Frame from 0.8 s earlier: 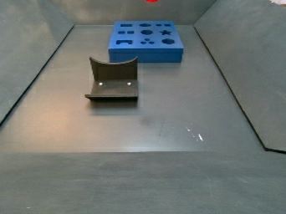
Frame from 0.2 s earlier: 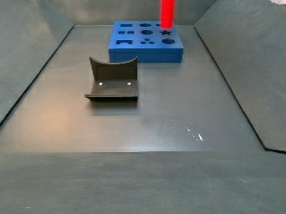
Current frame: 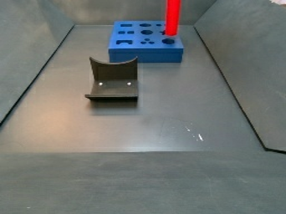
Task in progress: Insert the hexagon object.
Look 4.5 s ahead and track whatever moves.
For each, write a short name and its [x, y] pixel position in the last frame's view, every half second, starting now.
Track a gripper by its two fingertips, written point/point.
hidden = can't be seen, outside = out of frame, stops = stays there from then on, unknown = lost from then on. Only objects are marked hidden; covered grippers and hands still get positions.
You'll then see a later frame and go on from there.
red hexagonal peg: [173, 13] [174, 16] [168, 17] [169, 19] [173, 18] [176, 18] [178, 18] [175, 19] [170, 19] [171, 20]
robot gripper: outside outside [161, 1]/[177, 1] [162, 2]/[178, 2] [166, 2]/[182, 2] [170, 2]/[186, 2] [172, 2]/[189, 3] [168, 3]/[185, 3] [164, 3]/[180, 4] [164, 8]/[180, 9]

